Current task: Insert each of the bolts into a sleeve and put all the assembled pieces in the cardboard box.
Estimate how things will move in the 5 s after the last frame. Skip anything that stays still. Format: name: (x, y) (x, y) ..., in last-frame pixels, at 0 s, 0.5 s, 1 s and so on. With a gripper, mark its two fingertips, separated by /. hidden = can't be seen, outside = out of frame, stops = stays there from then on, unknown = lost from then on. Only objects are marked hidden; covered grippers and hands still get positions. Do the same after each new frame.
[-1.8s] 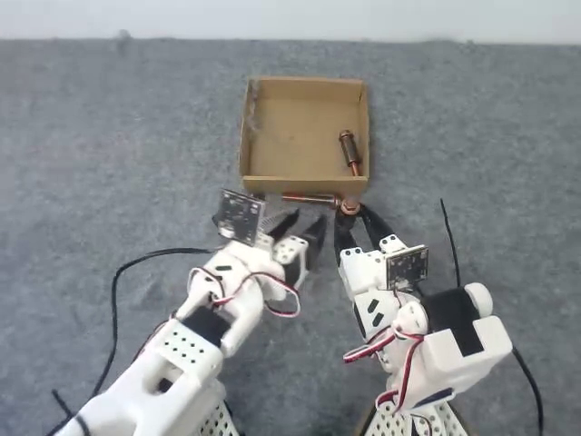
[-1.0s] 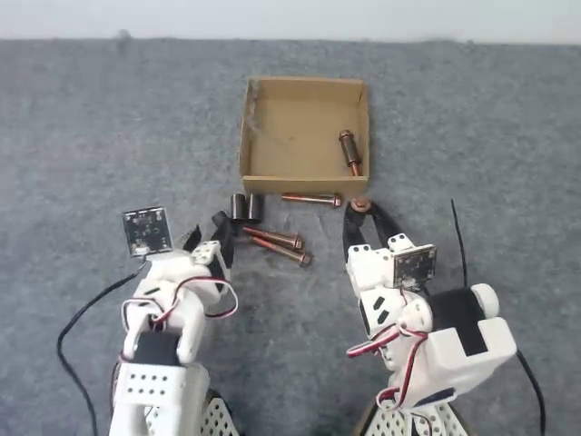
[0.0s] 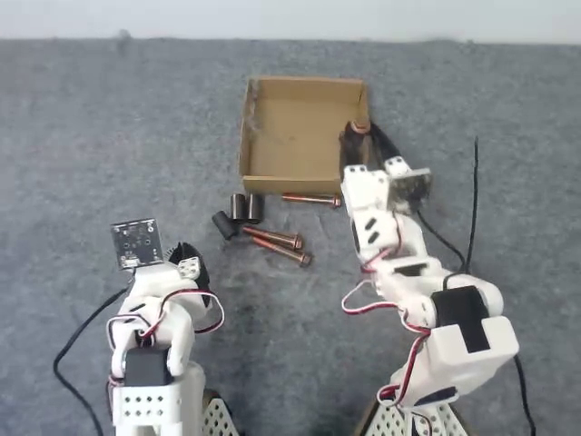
copper bolt: (360, 135) (345, 127) (336, 123) hidden hidden (317, 161) (317, 161) hidden (317, 161) stops
dark metal sleeve: (360, 134) (345, 124) (336, 118) hidden hidden (314, 157) (314, 157) hidden (314, 157) stops
left gripper: (180, 243)/(186, 243) (179, 243)/(186, 243) (179, 243)/(185, 243) (179, 243)/(185, 243) (178, 243)/(184, 243) (149, 243)/(155, 242) (107, 243)/(113, 242) (113, 252)/(120, 250) (123, 266)/(129, 264) (127, 268)/(134, 266) (128, 268)/(134, 266)
right gripper: (350, 131)/(370, 127) (335, 122)/(355, 119) (327, 126)/(345, 123) (326, 147)/(343, 142) (325, 154)/(344, 148) (324, 157)/(347, 151) (308, 176)/(330, 168) (285, 202)/(307, 192) (267, 208)/(289, 198) (255, 207)/(278, 200) (247, 210)/(269, 204)

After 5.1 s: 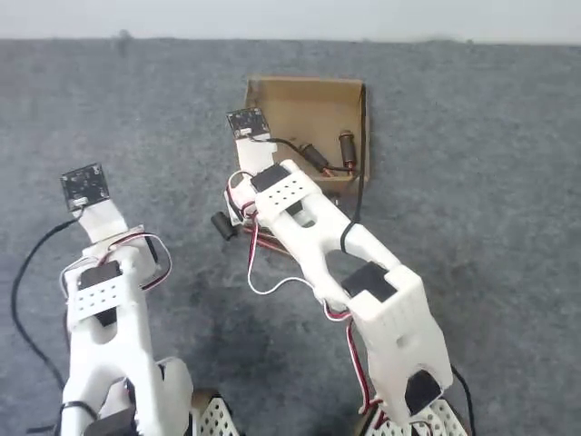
dark metal sleeve: hidden hidden hidden hidden (349, 210) (394, 233) (415, 260) (419, 266) (416, 264) (423, 260) (437, 268)
right gripper: (245, 211)/(267, 205) (243, 210)/(263, 205) (247, 209)/(263, 205) (294, 204)/(311, 202) (340, 211)/(358, 209) (386, 233)/(403, 233) (407, 258)/(424, 259) (411, 264)/(428, 265) (408, 263)/(426, 263) (415, 259)/(432, 261) (429, 267)/(446, 270)

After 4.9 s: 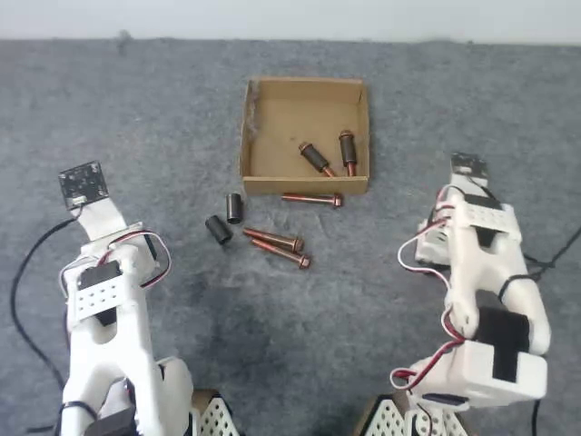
dark metal sleeve: (434, 266) (448, 278) (449, 278) (449, 278) (449, 278) (449, 276) stops
left gripper: (128, 266)/(134, 264) (151, 263)/(158, 263) (188, 244)/(196, 250) (227, 227)/(234, 240) (264, 222)/(264, 244) (270, 223)/(269, 245) (274, 226)/(273, 247) (277, 229)/(275, 250) (283, 232)/(281, 247) (290, 233)/(294, 244) (268, 230)/(276, 238)
right gripper: (426, 265)/(443, 267) (440, 276)/(458, 280) (441, 276)/(458, 280) (441, 276)/(458, 280) (441, 276)/(458, 280) (440, 275)/(458, 278) stops

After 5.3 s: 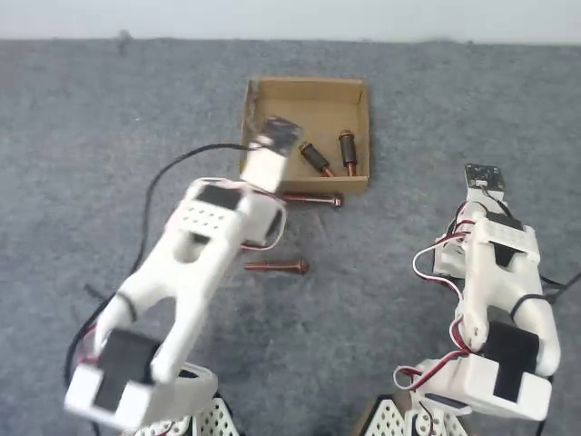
dark metal sleeve: (448, 272) (448, 272) hidden (380, 149) (331, 159) (300, 196) (301, 223) (304, 219) (307, 219) (306, 222) (305, 223)
left gripper: (241, 228)/(251, 233) (176, 242)/(187, 241) (139, 256)/(150, 253) (137, 257)/(148, 254) (137, 257)/(148, 254) (137, 257)/(148, 254) (141, 256)/(152, 253) (140, 256)/(151, 253) (142, 246)/(153, 243) (192, 199)/(203, 198) (258, 154)/(269, 155)
right gripper: (439, 271)/(457, 274) (435, 252)/(453, 254) (414, 193)/(432, 192) (372, 152)/(390, 147) (323, 161)/(340, 155) (290, 199)/(308, 192) (292, 225)/(310, 219) stops

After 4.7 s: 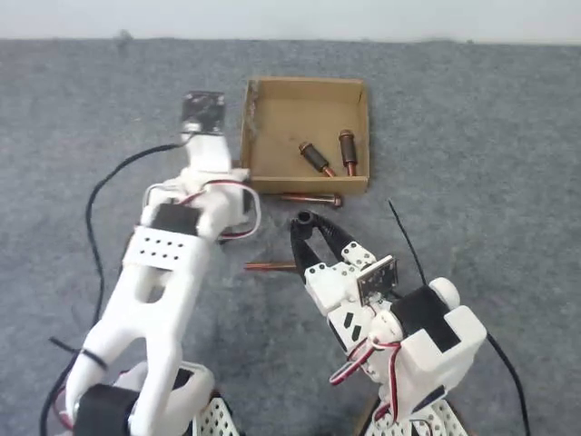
copper bolt: hidden (297, 142) (298, 153) (295, 169) (294, 182) (293, 194) (293, 203) (297, 211) (301, 219) (301, 224) (301, 225)
left gripper: (225, 173)/(236, 173) (280, 142)/(291, 144) (293, 150)/(304, 151) (289, 167)/(301, 168) (287, 180)/(300, 181) (286, 191)/(299, 193) (287, 201)/(299, 203) (290, 209)/(302, 212) (293, 217)/(306, 222) (290, 218)/(320, 228) (287, 215)/(330, 229)

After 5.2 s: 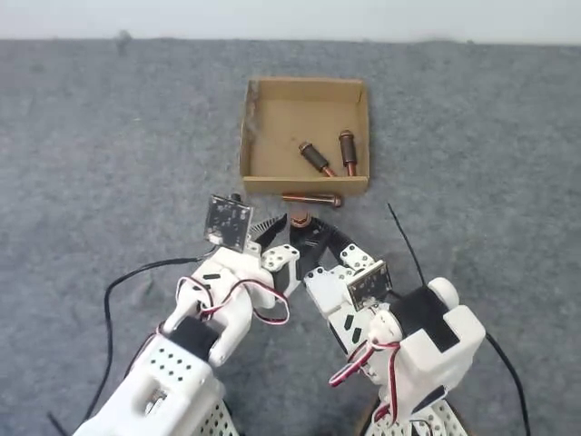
dark metal sleeve: (300, 225) (301, 225) (301, 225) (303, 225) (307, 224) (321, 197) (318, 150) (319, 123) (330, 125) (331, 135) (331, 138)
copper bolt: (301, 225) (301, 225) (301, 225) (303, 225) (308, 224) (321, 198) (319, 153) (319, 127) hidden (334, 140) (333, 142)
left gripper: (287, 214)/(330, 229) (261, 201)/(310, 213) (186, 184)/(235, 179) (153, 212)/(190, 203) (153, 245)/(164, 243) (152, 251)/(159, 250) (147, 255)/(154, 254) stops
right gripper: (292, 228)/(312, 222) (292, 228)/(312, 222) (292, 228)/(312, 222) (294, 227)/(314, 221) (298, 226)/(318, 219) (312, 199)/(332, 192) (308, 152)/(327, 145) (310, 124)/(328, 117) (322, 128)/(339, 121) (324, 140)/(340, 131) (323, 143)/(340, 135)

